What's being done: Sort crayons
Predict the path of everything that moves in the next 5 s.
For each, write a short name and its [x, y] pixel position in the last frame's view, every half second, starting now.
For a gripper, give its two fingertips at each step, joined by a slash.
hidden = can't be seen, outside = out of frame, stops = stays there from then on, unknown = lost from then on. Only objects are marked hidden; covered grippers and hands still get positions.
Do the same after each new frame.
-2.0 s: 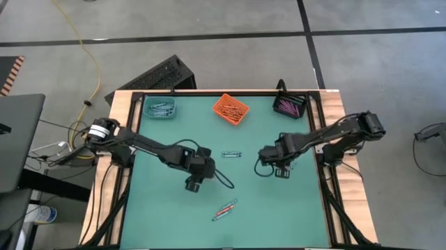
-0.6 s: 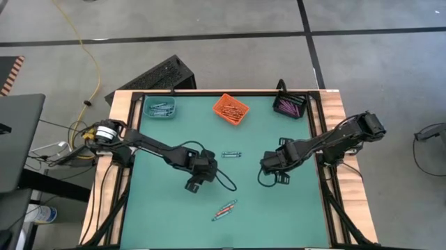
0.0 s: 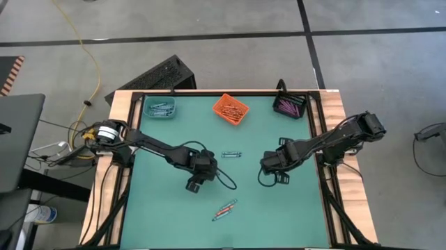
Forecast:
robot's left gripper: [205, 173]/[203, 179] [205, 172]/[202, 178] [203, 168]/[201, 175] [203, 168]/[201, 175] [202, 168]/[200, 174] [199, 172]/[199, 173] [200, 166]/[200, 166] [195, 164]/[195, 164] [199, 175]/[197, 182] [200, 178]/[199, 183] [199, 181]/[199, 181]

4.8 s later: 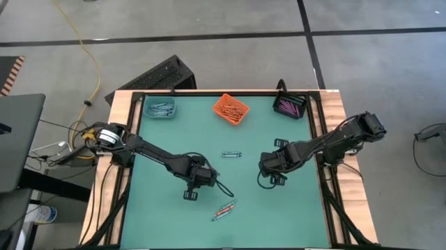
robot's left gripper: [200, 181]/[200, 182] [193, 175]/[193, 175] [182, 151]/[182, 151] [170, 123]/[170, 123] [167, 106]/[167, 106] [160, 104]/[160, 104] [185, 100]/[185, 100] [213, 94]/[213, 94] [228, 104]/[228, 105] [227, 106]/[226, 112] [219, 141]/[217, 147]
robot's right gripper: [273, 164]/[274, 161] [273, 164]/[274, 161] [267, 171]/[268, 167] [258, 190]/[258, 186] [257, 200]/[257, 196] [256, 199]/[256, 195] [254, 197]/[254, 192] [254, 197]/[254, 192] [254, 197]/[254, 193] [254, 197]/[254, 193] [256, 201]/[257, 197]

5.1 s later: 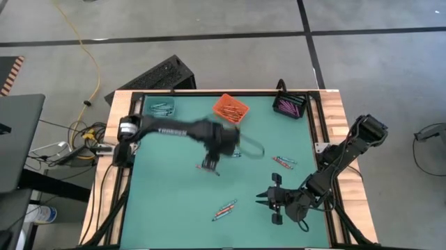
robot's left gripper: [220, 149]/[218, 156] [221, 186]/[218, 193] [214, 199]/[214, 207] [211, 201]/[212, 208] [215, 220]/[216, 228] [212, 221]/[213, 229] [213, 235]/[212, 245] [217, 242]/outside stops
robot's right gripper: [256, 201]/[257, 197] [258, 200]/[258, 195] [258, 199]/[258, 195] [253, 191]/[254, 187] [249, 180]/[249, 176] [261, 158]/[262, 155] [272, 157]/[274, 152] [275, 164]/[277, 158] [280, 163]/[282, 159] [279, 164]/[281, 160] [279, 167]/[281, 164]

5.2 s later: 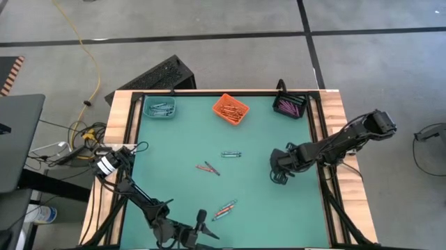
orange crayon: hidden hidden [272, 182] [270, 188] [265, 190] [260, 192] [253, 185] [238, 142] [230, 109] stops
robot's left gripper: [219, 240]/[216, 249] [219, 240]/[216, 249] [219, 240]/[216, 249] [219, 240]/[216, 249] [220, 239]/[217, 248] [220, 239]/[217, 249] [222, 231]/[220, 240] [222, 230]/[220, 240] [222, 227]/[221, 236] stops
robot's right gripper: [278, 169]/[279, 166] [277, 171]/[278, 168] [276, 173]/[277, 168] [273, 193]/[273, 188] [271, 195]/[271, 190] [268, 194]/[268, 194] [254, 188]/[254, 188] [240, 144]/[240, 144] [229, 109]/[229, 109] [231, 108]/[232, 106] [244, 118]/[246, 110]

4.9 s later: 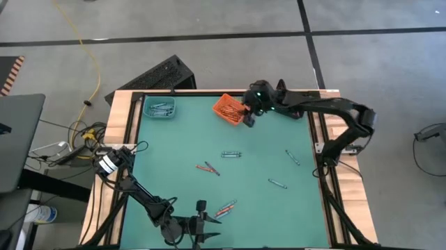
teal crayon: [277, 183] [277, 183] [277, 183] [277, 183] [277, 184] [276, 181] [275, 170] [275, 164] hidden hidden hidden
robot's right gripper: [237, 111]/[240, 104] [279, 159]/[280, 151] [283, 183]/[284, 175] [276, 188]/[276, 180] [276, 186]/[277, 181] [277, 185]/[277, 185] [276, 178]/[276, 178] [271, 154]/[271, 154] [272, 147]/[272, 147] [272, 149]/[272, 149] [269, 150]/[269, 150]

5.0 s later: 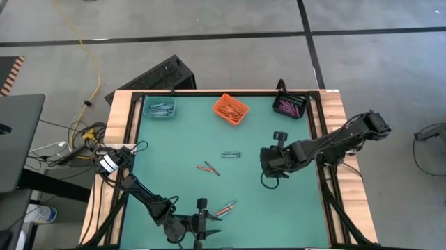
teal crayon: hidden [245, 185] [245, 210] [244, 213] [244, 215] [244, 217] [243, 219] [244, 220] [226, 194] hidden hidden
robot's left gripper: [222, 222]/[221, 231] [220, 199]/[223, 207] [224, 206]/[227, 215] [224, 212]/[226, 221] [233, 213]/[235, 222] [245, 218]/[245, 227] [243, 223]/[243, 226] [244, 226]/[244, 226] [230, 198]/[230, 198] [186, 129]/[186, 129] [170, 110]/[170, 111]
robot's right gripper: [269, 150]/[269, 150] [243, 183]/[243, 183] [242, 208]/[242, 208] [240, 210]/[240, 210] [242, 215]/[242, 215] [243, 217]/[243, 217] [244, 218]/[244, 218] [244, 217]/[244, 216] [244, 189]/[244, 178] [259, 193]/[260, 182] [259, 202]/[261, 191]

